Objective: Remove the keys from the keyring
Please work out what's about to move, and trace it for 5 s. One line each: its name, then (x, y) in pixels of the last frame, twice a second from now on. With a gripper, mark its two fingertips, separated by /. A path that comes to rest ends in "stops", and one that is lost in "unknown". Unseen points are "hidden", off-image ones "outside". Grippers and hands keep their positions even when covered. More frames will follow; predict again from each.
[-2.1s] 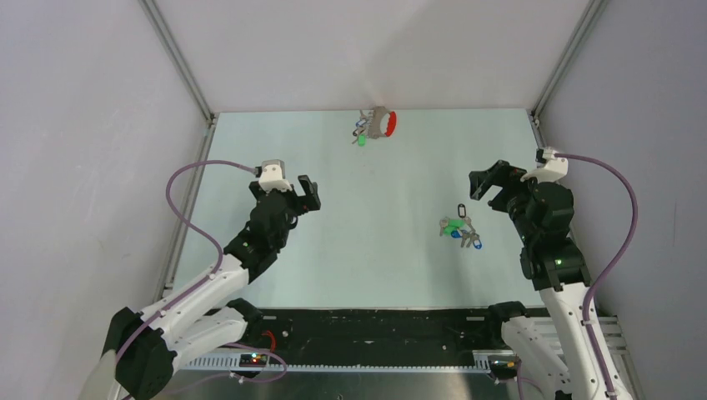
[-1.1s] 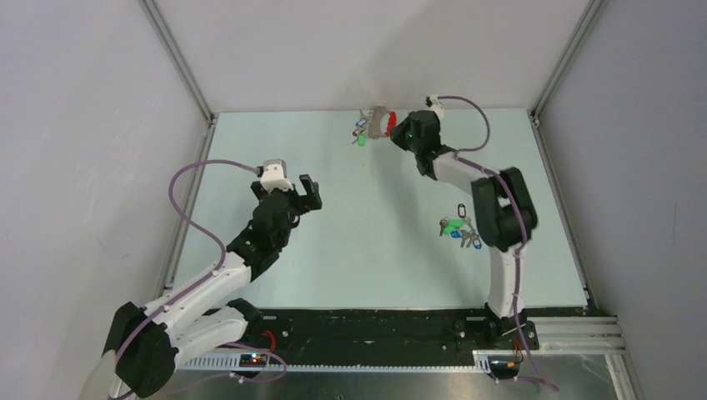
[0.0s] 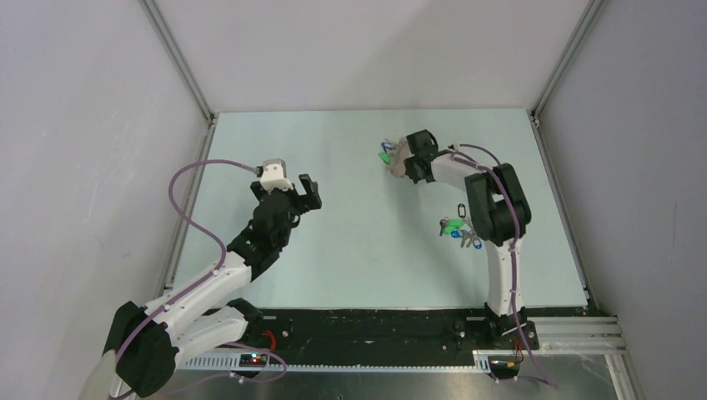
metal keyring with red grip: (405, 158) (406, 163) (405, 189) (402, 237) (402, 248) (402, 248) (400, 248) (389, 241) (389, 221) (414, 201) (412, 190)
key with green tag: (384, 158) (387, 164) (384, 190) (378, 239) (377, 253) (377, 253) (375, 253) (366, 249) (373, 242) (405, 227) (401, 218)
key with blue tag: (387, 146) (390, 152) (387, 176) (380, 222) (379, 233) (379, 233) (377, 233) (371, 233) (381, 227) (408, 216) (404, 207)
robot's left gripper: (284, 187)/(315, 183) (284, 187)/(315, 183) (284, 187)/(315, 183) (293, 190)/(324, 188) (319, 192)/(348, 197) (321, 192)/(350, 197) (321, 191)/(350, 196) (321, 191)/(350, 196) (327, 194)/(355, 201) (344, 193)/(369, 204) (369, 206)/(383, 227)
robot's right gripper: (409, 169)/(409, 169) (408, 148)/(408, 148) (414, 183)/(414, 183) (404, 246)/(404, 246) (407, 221)/(422, 223) (400, 230)/(415, 230) (389, 238)/(400, 237) (387, 235)/(387, 235) (397, 212)/(397, 212) (417, 191)/(417, 191) (420, 172)/(420, 172)

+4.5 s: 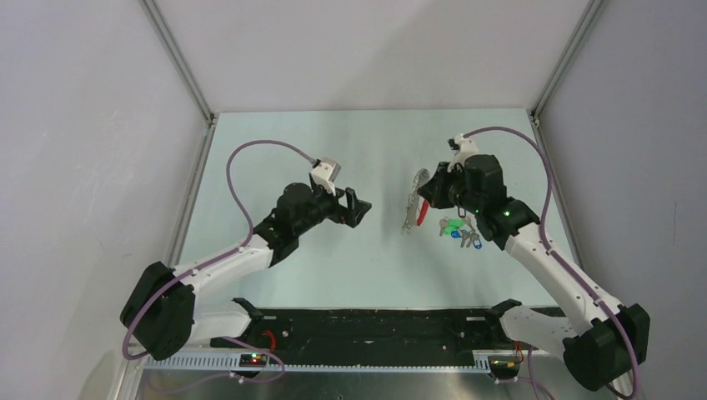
metal keyring with red grip: (418, 200) (412, 189) (406, 179) (402, 172) (401, 175) (399, 183) (388, 209) (379, 217) (377, 226) (375, 222) (367, 221)
key with green tag: (409, 224) (400, 218) (391, 211) (389, 207) (384, 206) (379, 205) (379, 205) (385, 210) (376, 214) (369, 214) (363, 212)
key with blue tag: (411, 215) (403, 207) (396, 198) (393, 192) (393, 194) (392, 196) hidden hidden hidden hidden (370, 233)
robot's left gripper: (347, 192)/(370, 204) (370, 207)/(383, 228) (372, 208)/(386, 231) (383, 191)/(397, 213) (390, 199)/(395, 207) (390, 205)/(390, 205) (372, 199)/(372, 199) (359, 202)/(359, 202) (359, 205)/(359, 205) (357, 196)/(357, 196) (351, 197)/(351, 197)
robot's right gripper: (419, 190)/(419, 190) (419, 171)/(419, 171) (413, 160)/(413, 160) (407, 161)/(407, 161) (400, 164)/(400, 164) (409, 163)/(409, 163) (401, 187)/(414, 183) (400, 197)/(411, 186) (392, 206)/(400, 193) (388, 212)/(396, 197) (382, 207)/(388, 192)

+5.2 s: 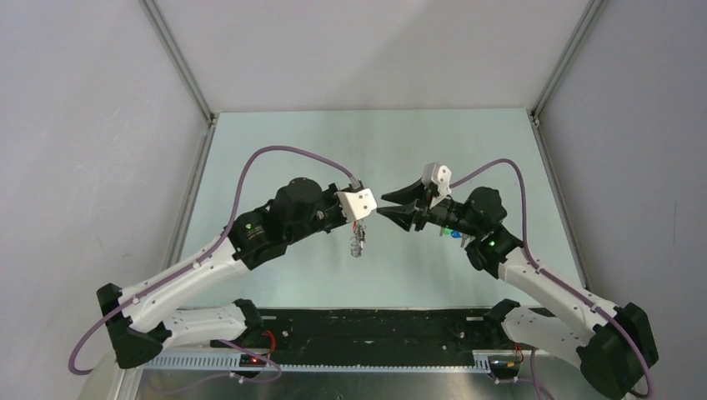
metal keyring with red grip: (358, 232) (359, 229) (361, 226) (362, 224) (361, 227) (366, 223) (369, 212) (369, 211) (375, 216) (378, 221) (382, 222)
key with blue tag: (356, 248) (351, 244) (350, 243) (353, 242) (352, 245) (361, 243) (368, 235) (370, 235) (385, 234) (351, 242) (370, 234)
robot's left gripper: (352, 199)/(352, 199) (355, 203)/(355, 203) (355, 204)/(355, 204) (355, 203)/(355, 203) (356, 204)/(356, 204) (357, 206)/(357, 206) (359, 205)/(359, 205) (362, 204)/(362, 204) (365, 207)/(365, 207) stops
robot's right gripper: (377, 208)/(381, 197) (367, 216)/(369, 206) (366, 217)/(368, 205) (369, 215)/(371, 206) (363, 213)/(364, 207) (368, 207)/(368, 207) (373, 196)/(373, 196) (372, 189)/(372, 189) (368, 189)/(368, 189) (381, 199)/(384, 190) (378, 210)/(380, 203)

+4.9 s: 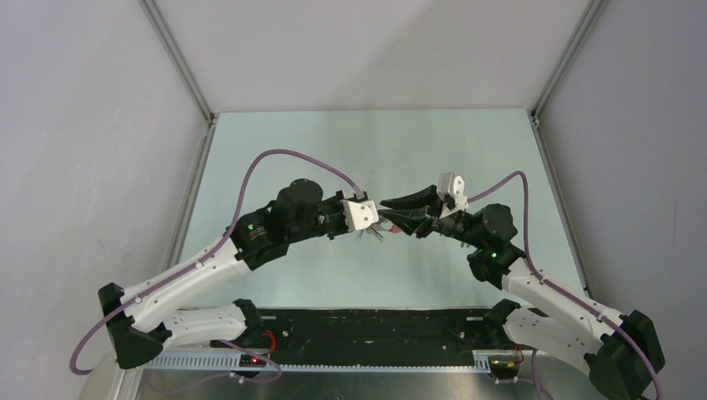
metal keyring with red grip: (382, 222) (377, 224) (372, 226) (371, 228) (373, 224) (371, 223) (370, 233) (373, 231) (366, 230) (364, 238) (363, 240)
key with blue tag: (370, 233) (373, 239) (370, 246) (369, 250) (369, 246) (368, 246) (365, 257) (369, 255) (358, 248) (352, 255) (349, 256)
robot's right gripper: (378, 209)/(380, 202) (372, 218)/(374, 211) (366, 214)/(366, 213) (374, 212)/(374, 212) (375, 212)/(375, 212) (375, 211)/(375, 211) (374, 213)/(374, 213) (373, 219)/(373, 219) (367, 221)/(367, 221) (362, 229)/(362, 229) (362, 227)/(362, 227)

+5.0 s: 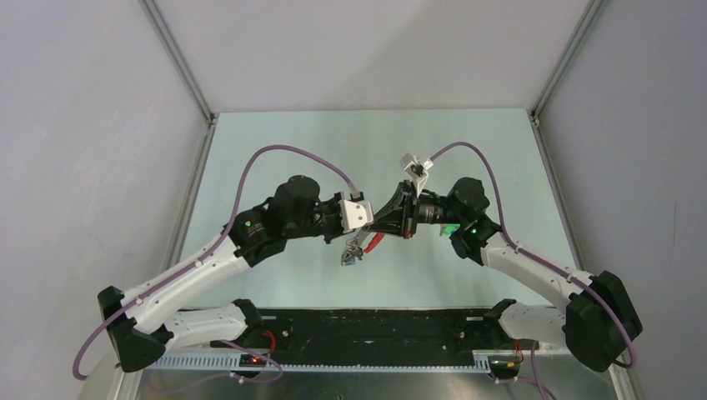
metal keyring with red grip: (363, 240) (359, 242) (363, 239) (369, 224) (354, 226) (357, 230) (360, 231) (363, 230) (369, 231) (374, 240) (367, 238)
key with blue tag: (349, 256) (350, 261) (362, 260) (371, 242) hidden hidden hidden hidden hidden hidden hidden
robot's left gripper: (362, 219)/(362, 219) (361, 214)/(361, 214) (361, 211)/(361, 211) (359, 207)/(359, 207) (347, 209)/(347, 209) (347, 219)/(347, 219) (350, 225)/(350, 225) (352, 228)/(352, 228) (355, 230)/(355, 230) (359, 238)/(359, 238) (355, 233)/(355, 233)
robot's right gripper: (363, 226)/(363, 226) (363, 219)/(363, 219) (374, 218)/(376, 212) (380, 228)/(384, 216) (382, 223)/(389, 210) (367, 226)/(375, 211) (362, 223)/(368, 211) (365, 214)/(365, 214) (374, 217)/(374, 217) (378, 224)/(378, 224) (382, 228)/(386, 218)

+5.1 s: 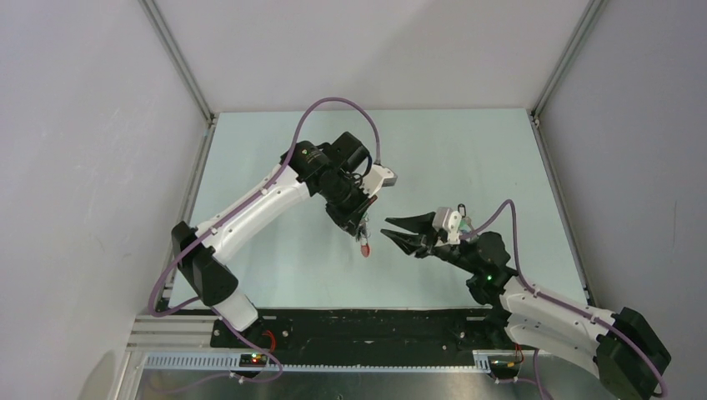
metal keyring with red grip: (363, 236) (367, 235) (365, 236) (364, 235) (389, 233) (385, 231) (424, 209) (469, 197) (492, 193) (462, 197) (420, 198)
key with green tag: (362, 224) (362, 224) (362, 224) (362, 224) (366, 217) (366, 223) (368, 209) (423, 220) (450, 232) stops
key with blue tag: hidden hidden (364, 236) (361, 235) (378, 231) (371, 234) (421, 212) (468, 203) (492, 201) (462, 202) (420, 202)
robot's left gripper: (355, 233)/(355, 233) (358, 232)/(358, 232) (358, 232)/(358, 232) (357, 231)/(357, 231) (357, 231)/(357, 231) (362, 237)/(362, 237) (364, 215)/(364, 215) (432, 228)/(432, 228) (435, 224)/(457, 235) (357, 180)/(384, 192) (281, 176)/(313, 180)
robot's right gripper: (381, 228)/(385, 219) (370, 224)/(373, 216) (367, 220)/(369, 214) (367, 215)/(367, 215) (375, 216)/(375, 216) (373, 217)/(373, 217) (417, 193)/(417, 193) (495, 168)/(495, 168) (505, 169)/(505, 169) (472, 176)/(472, 176) (386, 162)/(386, 162)

